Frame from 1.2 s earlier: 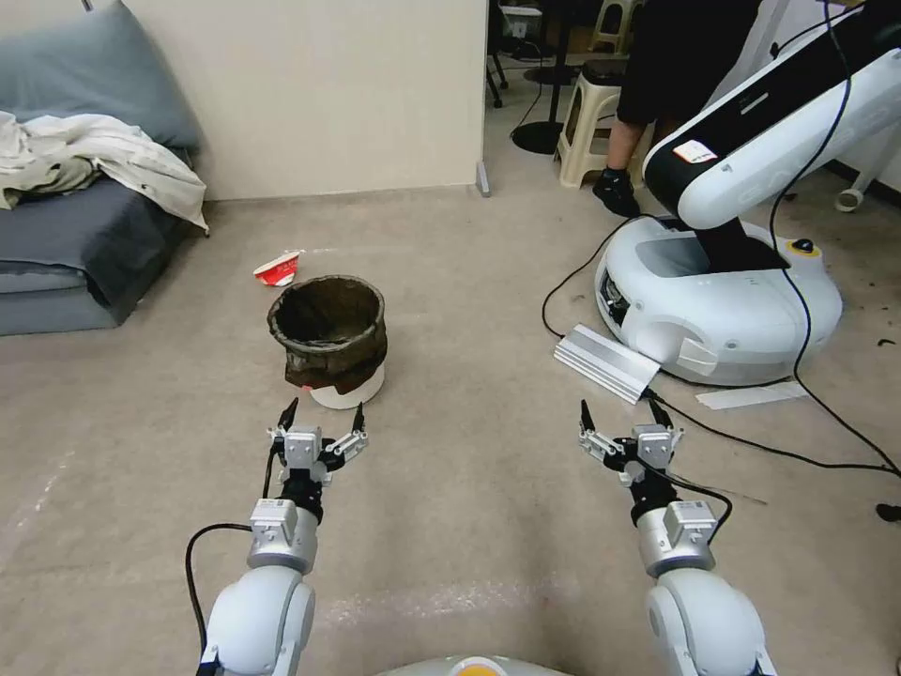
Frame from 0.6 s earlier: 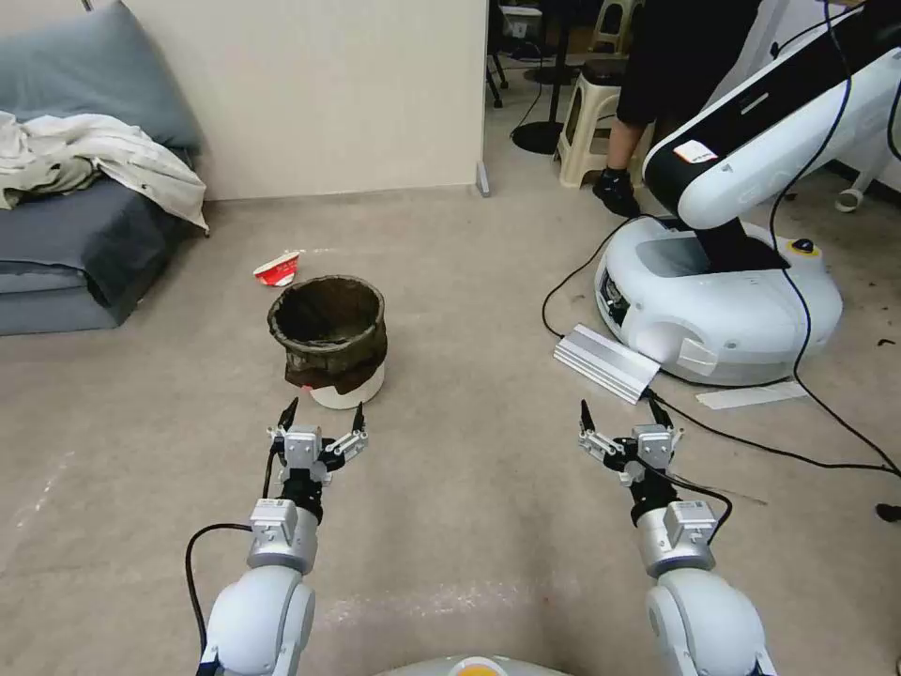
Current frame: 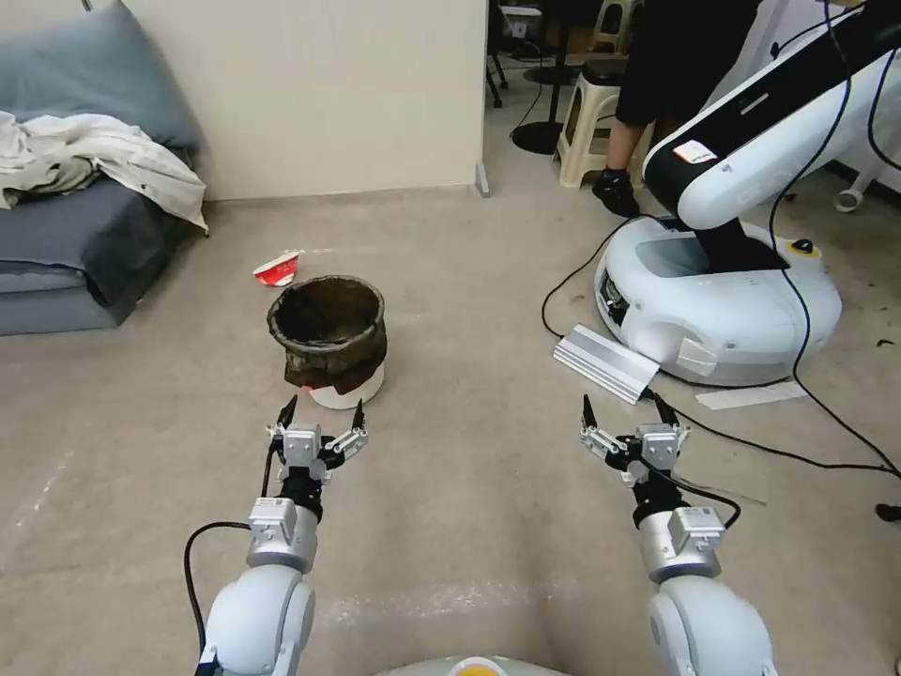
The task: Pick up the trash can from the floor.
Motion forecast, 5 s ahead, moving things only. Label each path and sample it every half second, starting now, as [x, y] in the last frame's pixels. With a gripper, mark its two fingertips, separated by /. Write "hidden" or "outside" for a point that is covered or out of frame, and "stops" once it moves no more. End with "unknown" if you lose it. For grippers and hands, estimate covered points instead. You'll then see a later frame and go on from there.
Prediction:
trash can with dark liner: [328, 341] [328, 341] [328, 341] [351, 337] [373, 333] [396, 330] [402, 333] [407, 338] [407, 355] [405, 375] [402, 400]
robot's left gripper: [298, 398]/[363, 401] [289, 377]/[359, 377] [268, 374]/[344, 371] [267, 382]/[342, 379] stops
robot's right gripper: [651, 394]/[584, 396] [683, 383]/[603, 382] [687, 388]/[607, 388] [681, 391]/[603, 392] [683, 394]/[605, 395] [683, 396]/[606, 395] [681, 398]/[604, 398] stops

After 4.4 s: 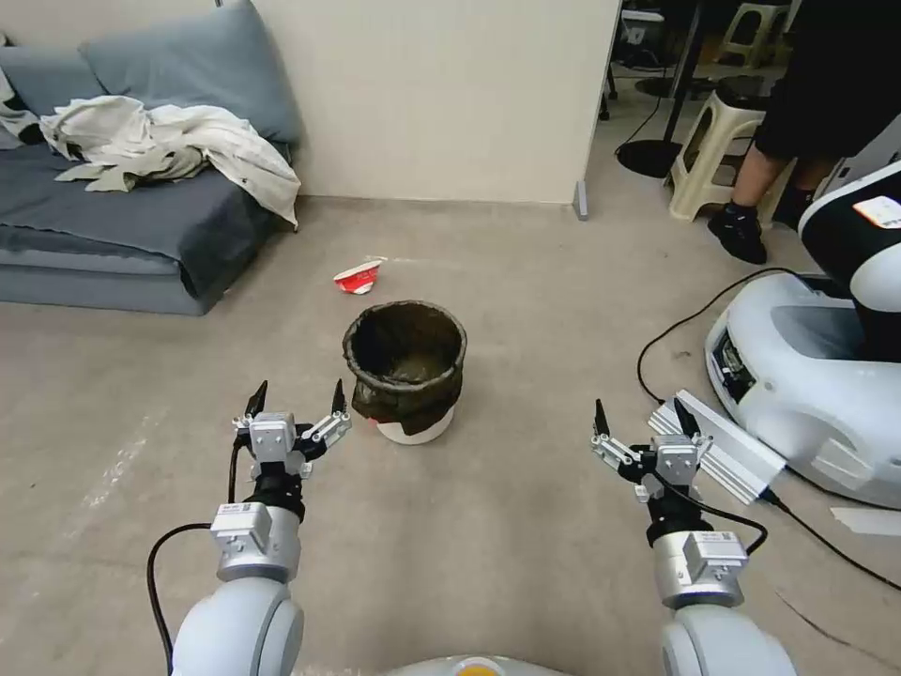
trash can with dark liner: [405, 370] [402, 395] [399, 420] [398, 425] [398, 425] [398, 425] [397, 426] [398, 430] [403, 434] [405, 426] [411, 401]
robot's left gripper: [268, 383]/[342, 380] [270, 384]/[343, 381] [280, 383]/[351, 382] [297, 384]/[358, 386] [307, 395]/[364, 397] [314, 404]/[368, 406] [311, 411]/[364, 412] [331, 416]/[358, 417] [344, 422]/[348, 422] [349, 396]/[350, 396] [349, 362]/[350, 362]

